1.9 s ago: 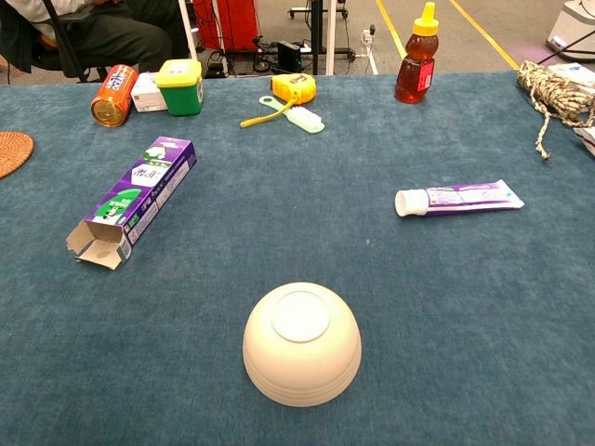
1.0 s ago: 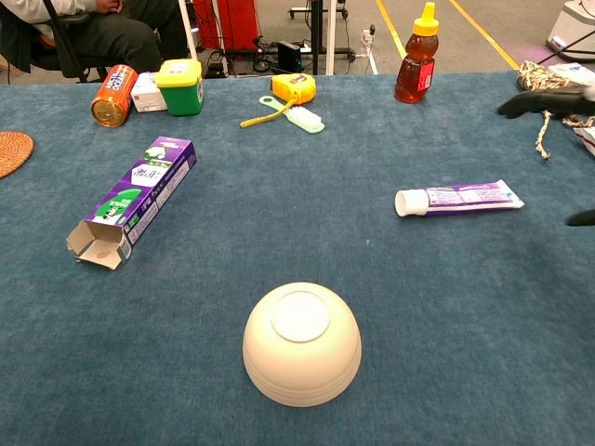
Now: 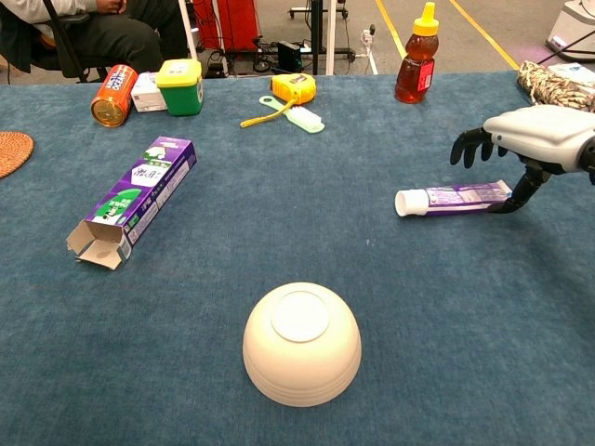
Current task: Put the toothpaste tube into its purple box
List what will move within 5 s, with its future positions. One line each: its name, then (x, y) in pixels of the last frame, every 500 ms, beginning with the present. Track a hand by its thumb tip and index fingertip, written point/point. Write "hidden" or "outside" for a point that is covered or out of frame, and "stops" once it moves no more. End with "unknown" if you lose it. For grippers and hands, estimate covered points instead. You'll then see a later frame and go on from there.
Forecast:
purple and white toothpaste tube: (457, 199) (457, 199) (456, 199) (458, 190) (467, 178) (492, 152) (509, 136) (513, 136) (524, 132) (532, 128) (530, 130)
purple toothpaste box: (139, 197) (139, 197) (139, 197) (139, 197) (139, 197) (139, 197) (139, 197) (139, 197) (139, 197) (156, 195) (161, 194)
left robot hand: outside outside outside outside outside outside (50, 168)/(153, 128) (83, 187)/(184, 168) (94, 209)/(197, 194) (125, 217)/(223, 180) (119, 201)/(213, 161)
right robot hand: (488, 210)/(453, 163) (481, 215)/(454, 177) (477, 212)/(463, 183) (481, 203)/(467, 174) (489, 191)/(475, 161) (516, 165)/(502, 134) (534, 149)/(521, 118) (539, 149)/(525, 117) (549, 145)/(537, 115) (557, 141)/(546, 111) (554, 143)/(544, 113)

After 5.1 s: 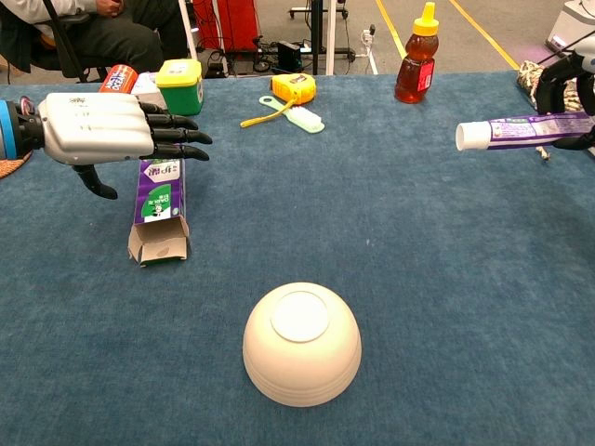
purple and white toothpaste tube: (529, 131) (530, 133) (527, 136) (501, 138) (458, 121) (419, 118) (407, 116) (397, 116) (395, 122) (396, 119) (386, 122)
purple toothpaste box: (161, 194) (159, 190) (149, 167) (148, 135) (174, 133) (242, 143) (251, 144) (260, 143) (273, 141) (286, 145) (307, 145)
left robot hand: (115, 196)/(208, 158) (132, 196)/(211, 173) (125, 175)/(172, 155) (130, 151)/(169, 117) (153, 147)/(193, 106) (219, 160)/(256, 116) (231, 163)/(264, 117) (242, 164)/(273, 115) (255, 166)/(281, 115) (268, 170)/(291, 119) (290, 171)/(310, 119)
right robot hand: (553, 143)/(543, 113) (555, 145)/(544, 116) (553, 147)/(542, 118) (529, 150)/(515, 117) (487, 134)/(474, 100) (446, 129)/(433, 96) (434, 125)/(423, 91) (426, 124)/(421, 91) (424, 130)/(437, 104) (422, 129)/(434, 104) (410, 134)/(422, 109)

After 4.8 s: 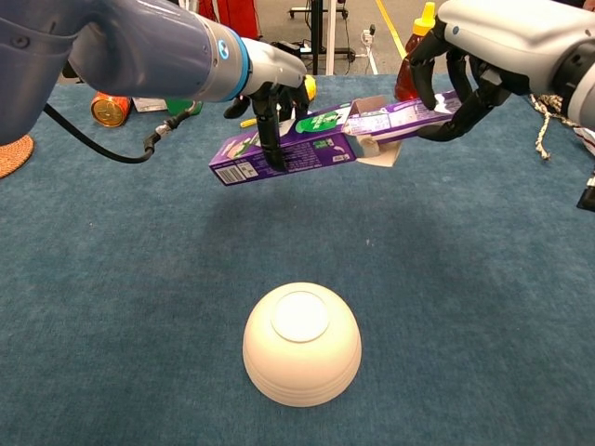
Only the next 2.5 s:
purple and white toothpaste tube: (394, 121) (374, 125) hidden hidden hidden hidden
purple toothpaste box: (299, 145) (319, 146) (328, 121) (319, 109) (262, 152) (291, 178)
left robot hand: (281, 169)/(302, 117) (303, 175)/(321, 121) (309, 151)/(326, 95) (299, 139)/(317, 84) (242, 164)/(267, 111) (253, 151)/(297, 69)
right robot hand: (418, 132)/(431, 107) (398, 137)/(407, 111) (444, 78)/(434, 50) (500, 42)/(479, 1) (574, 92)/(568, 4) (582, 109)/(552, 3)

